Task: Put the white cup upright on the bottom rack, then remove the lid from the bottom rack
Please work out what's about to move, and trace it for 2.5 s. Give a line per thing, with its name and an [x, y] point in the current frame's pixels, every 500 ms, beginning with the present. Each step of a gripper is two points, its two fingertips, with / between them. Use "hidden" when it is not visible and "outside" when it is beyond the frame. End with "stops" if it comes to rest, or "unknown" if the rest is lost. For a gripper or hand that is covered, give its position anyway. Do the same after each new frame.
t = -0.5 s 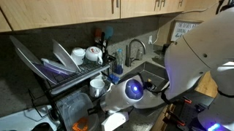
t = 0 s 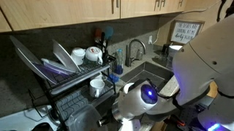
clear plastic lid: [87, 124] [94, 129] stops
gripper: [101, 122]/[100, 123] outside outside [115, 128]/outside outside outside

